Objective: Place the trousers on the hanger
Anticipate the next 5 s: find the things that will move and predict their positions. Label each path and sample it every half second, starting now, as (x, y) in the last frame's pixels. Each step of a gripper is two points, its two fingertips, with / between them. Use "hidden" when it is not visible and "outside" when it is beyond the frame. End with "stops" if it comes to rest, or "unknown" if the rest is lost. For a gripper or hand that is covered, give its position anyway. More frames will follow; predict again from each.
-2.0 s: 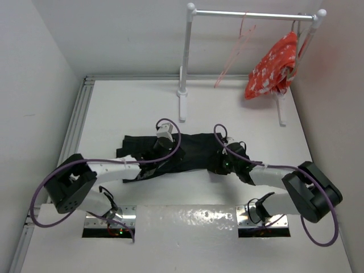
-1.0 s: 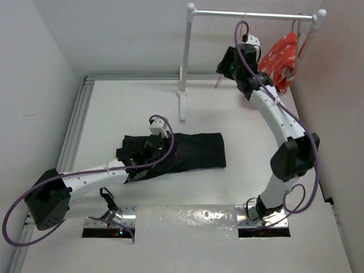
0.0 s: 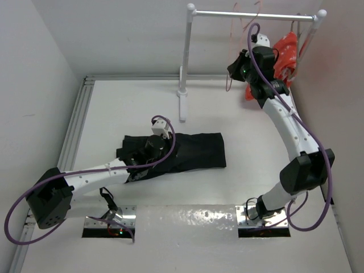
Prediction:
black trousers: (172, 154) (172, 154) (172, 154) (172, 154) (172, 154) (172, 154) (172, 154) (172, 154) (172, 154) (172, 154) (187, 153)
pink wire hanger: (237, 43) (235, 81) (233, 110) (232, 134) (232, 135) (229, 143) (227, 150) (224, 150) (223, 150) (223, 150) (205, 148)
robot's left gripper: (179, 143)/(180, 143) (182, 143)/(187, 144) (216, 125)/(222, 127) (233, 115)/(239, 117) (239, 116)/(241, 117) (233, 123)/(234, 123) (222, 134)/(223, 134) (215, 134)/(216, 134) (215, 134)/(217, 134) (214, 135)/(215, 135) (197, 135)/(198, 134)
robot's right gripper: (230, 67)/(230, 67) (235, 118)/(235, 118) (234, 150)/(234, 150) (230, 151)/(230, 151) (232, 153)/(232, 153) (230, 153)/(243, 155) (237, 153)/(237, 153) (222, 154)/(228, 155) (219, 153)/(224, 154) (220, 151)/(220, 151) (233, 147)/(233, 147)

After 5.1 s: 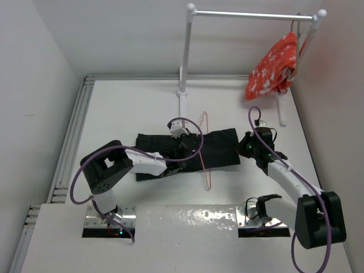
black trousers: (189, 153) (196, 152) (197, 153) (199, 150) (199, 147) (198, 143) (207, 131) (222, 113) (230, 88) (235, 82) (238, 82)
pink wire hanger: (203, 148) (190, 152) (190, 152) (198, 145) (203, 137) (203, 131) (210, 112) (220, 84) (232, 58) (239, 52) (241, 54)
robot's left gripper: (194, 134)/(195, 134) (179, 137)/(181, 137) (186, 136)/(187, 135) (192, 132)/(193, 132) (198, 118)/(200, 117) (199, 112)/(201, 112) (188, 92)/(202, 92) (166, 109)/(177, 109) (161, 133)/(171, 134) (163, 139)/(173, 140) (166, 140)/(176, 141)
robot's right gripper: (235, 147)/(235, 147) (245, 150)/(245, 150) (244, 152)/(244, 152) (226, 145)/(233, 148) (194, 144)/(200, 144) (190, 138)/(190, 138) (193, 123)/(193, 123) (210, 77)/(210, 77) (221, 57)/(221, 57) (233, 47)/(233, 48) (233, 56)/(233, 56)

